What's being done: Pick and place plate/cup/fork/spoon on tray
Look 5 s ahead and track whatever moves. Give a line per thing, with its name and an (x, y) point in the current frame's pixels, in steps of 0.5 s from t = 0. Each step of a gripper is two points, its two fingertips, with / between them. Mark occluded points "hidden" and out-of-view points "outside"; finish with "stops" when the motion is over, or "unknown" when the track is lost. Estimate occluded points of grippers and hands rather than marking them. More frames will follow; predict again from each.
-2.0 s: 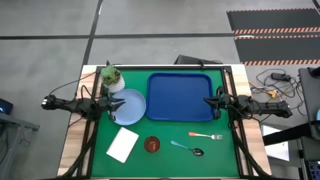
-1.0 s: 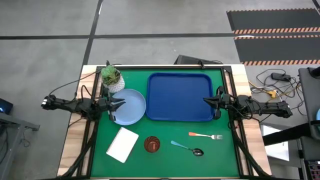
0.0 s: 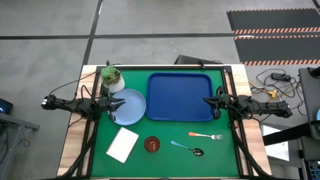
robot's left gripper: (125, 101)/(125, 102) (125, 101)/(125, 102) (125, 101)/(125, 102) (124, 100)/(125, 102) (123, 99)/(124, 101) (123, 99)/(123, 100) (118, 94)/(118, 95) (110, 89)/(111, 90) stops
robot's right gripper: (201, 101)/(201, 101) (201, 101)/(201, 101) (201, 101)/(201, 101) (201, 101)/(201, 101) (201, 101)/(201, 101) (201, 101)/(201, 101) (201, 100)/(201, 100) (199, 97)/(199, 97) (184, 100)/(184, 100) (160, 111)/(160, 111) (149, 122)/(149, 122)

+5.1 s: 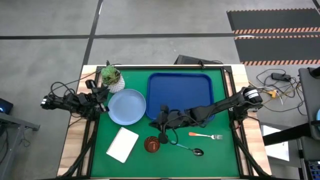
red translucent cup: (152, 145) (152, 145) (152, 145) (152, 145) (152, 145) (152, 145) (152, 145) (152, 145) (151, 146) (151, 131) (152, 106)
robot's right gripper: (149, 124)/(149, 124) (150, 135)/(150, 135) (149, 130)/(149, 128) (145, 134)/(145, 130) (149, 135)/(150, 131) (150, 136)/(150, 131) (148, 137)/(149, 133) (149, 138)/(149, 135) (149, 136)/(149, 136) (151, 128)/(151, 128) (154, 95)/(154, 95)

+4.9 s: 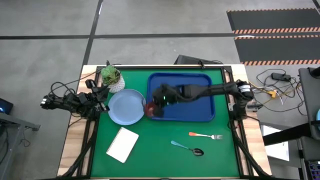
red translucent cup: (151, 109) (156, 85) (158, 82) (162, 79) stops
robot's left gripper: (109, 87)/(110, 88) (109, 87)/(110, 88) (109, 87)/(110, 88) (109, 87)/(110, 88) (109, 87)/(110, 88) (109, 87)/(110, 88) (109, 87)/(110, 88) (110, 88)/(111, 89) (122, 95)/(122, 97) (129, 99)/(128, 100) (138, 104)/(138, 105)
robot's right gripper: (153, 100)/(153, 100) (161, 75)/(161, 75) (165, 72)/(165, 72) (167, 72)/(167, 71) (166, 69)/(168, 68) (162, 82)/(164, 80) (159, 112)/(159, 109) (163, 125)/(164, 122) (175, 119)/(175, 117) (182, 116)/(183, 114) (188, 111)/(188, 109)

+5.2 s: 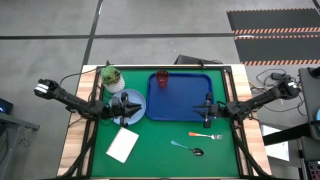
light blue plate: (127, 107) (127, 107) (127, 107) (127, 107) (127, 107) (127, 107) (127, 107) (127, 107) (132, 109) (141, 110) (167, 109)
robot's left gripper: (141, 106)/(141, 108) (154, 113)/(154, 114) (143, 116)/(144, 116) (138, 123)/(138, 123) (137, 122)/(138, 123) (137, 120)/(138, 124) (135, 120)/(136, 124) (135, 122)/(136, 123) (135, 124)/(135, 124) (144, 129)/(144, 129) (166, 129)/(166, 129)
robot's right gripper: (192, 109)/(192, 107) (197, 107)/(197, 105) (198, 107)/(198, 105) (198, 107)/(198, 105) (198, 107)/(198, 105) (198, 107)/(198, 105) (197, 107)/(198, 105) (197, 107)/(198, 105) (197, 107)/(198, 105) (201, 106)/(201, 104) (203, 105)/(203, 103)

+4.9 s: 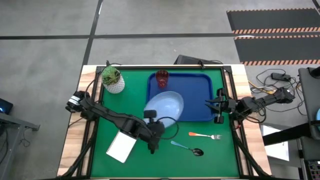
light blue plate: (163, 109) (179, 106) (188, 103) (188, 98) (186, 97) (185, 97) (183, 98) stops
robot's left gripper: (162, 130)/(162, 130) (176, 125)/(176, 125) (184, 121)/(184, 121) (185, 115)/(185, 115) (184, 114)/(184, 114) (184, 113)/(184, 114) (183, 112)/(184, 114) (185, 114)/(185, 115) (177, 120)/(177, 121) (155, 112)/(155, 113) (142, 106)/(142, 108)
robot's right gripper: (202, 106)/(202, 104) (206, 108)/(206, 106) (210, 109)/(209, 107) (211, 111)/(210, 109) (211, 113)/(210, 110) (211, 113)/(210, 110) (211, 113)/(210, 110) (209, 111)/(209, 109) (203, 104)/(203, 102) (196, 106)/(197, 104) (184, 107)/(185, 106)

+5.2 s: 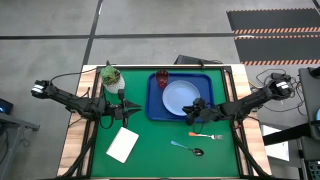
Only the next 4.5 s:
light blue plate: (182, 98) (182, 98) (182, 98) (182, 98) (182, 98) (185, 98) (189, 98) stops
robot's left gripper: (140, 107)/(140, 108) (135, 103)/(135, 105) stops
robot's right gripper: (182, 109)/(183, 108) (181, 107)/(181, 107) (175, 103)/(175, 103) (180, 100)/(180, 100) (182, 100)/(182, 100) (186, 100)/(186, 100) (189, 100)/(189, 100) (192, 98)/(192, 98) (183, 97)/(183, 97) (183, 97)/(183, 97)

